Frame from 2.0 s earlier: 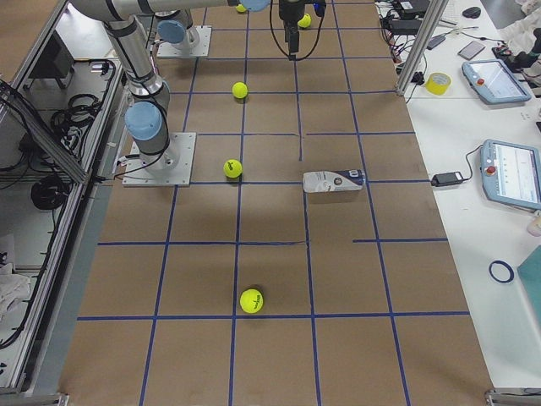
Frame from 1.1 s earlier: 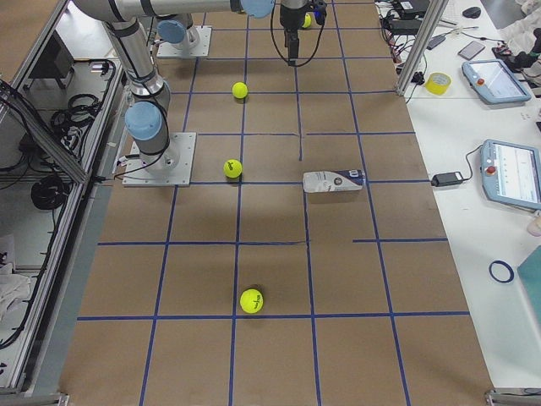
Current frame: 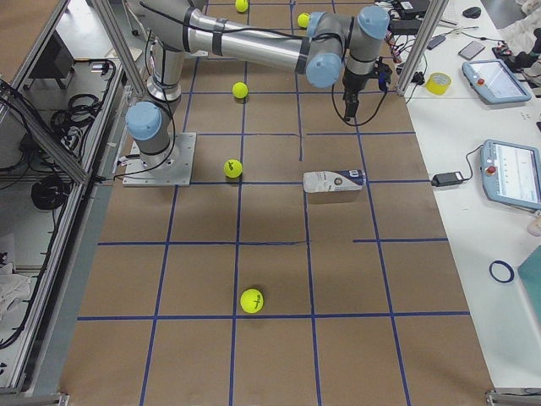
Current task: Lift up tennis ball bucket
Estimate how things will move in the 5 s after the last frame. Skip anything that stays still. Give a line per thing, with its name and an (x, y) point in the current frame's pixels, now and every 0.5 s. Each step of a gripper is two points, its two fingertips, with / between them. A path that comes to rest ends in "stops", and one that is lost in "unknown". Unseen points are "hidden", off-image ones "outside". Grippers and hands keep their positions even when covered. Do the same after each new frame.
white tennis ball can: (334, 181) (334, 181) (334, 181) (334, 181) (333, 181) (333, 168) (330, 134) (326, 100) (317, 88) (308, 76) (302, 72)
robot's right gripper: (346, 102)/(347, 121) (361, 149)/(365, 170) (361, 165)/(367, 185) (356, 171)/(362, 190) (353, 176)/(358, 193) (354, 161)/(360, 175) (348, 121)/(358, 133) (334, 86)/(348, 94) (314, 66)/(330, 69) (301, 62)/(316, 63) (292, 60)/(307, 59)

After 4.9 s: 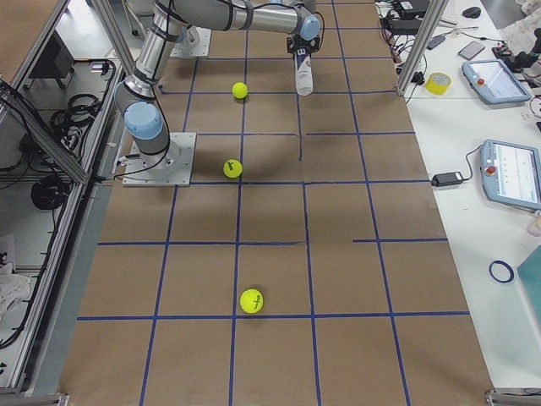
robot's left gripper: outside outside outside outside outside outside (280, 3)/(282, 13) (279, 22)/(282, 31) (291, 42)/(292, 48) (292, 55)/(294, 59) (294, 56)/(296, 58)
robot's right gripper: (293, 60)/(307, 59) (290, 62)/(303, 60) (284, 59)/(301, 58) (299, 63)/(318, 62) (319, 67)/(340, 70) (327, 66)/(347, 77) (313, 46)/(325, 61) (305, 35)/(312, 53) (298, 46)/(300, 63) stops

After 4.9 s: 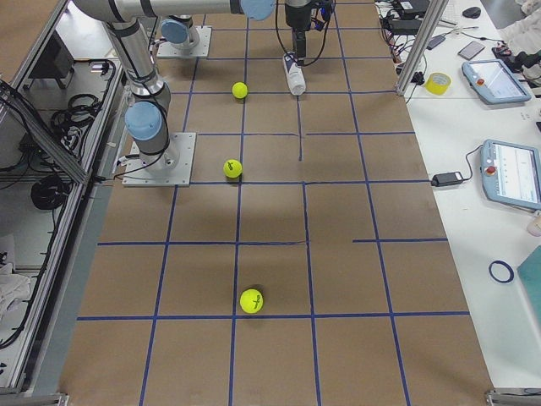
white tennis ball can: (294, 74) (295, 75) (297, 72) (305, 62) (312, 53) (317, 49) (321, 47) (323, 49) stops
robot's left gripper: (293, 56)/(296, 59) (295, 57)/(297, 58) (299, 55)/(300, 55) (308, 43)/(309, 43) (316, 30)/(316, 30) (321, 24)/(322, 24) (322, 30)/(322, 31) (324, 36)/(324, 37) (324, 39)/(324, 40) (324, 23)/(323, 34) outside/(296, 6)

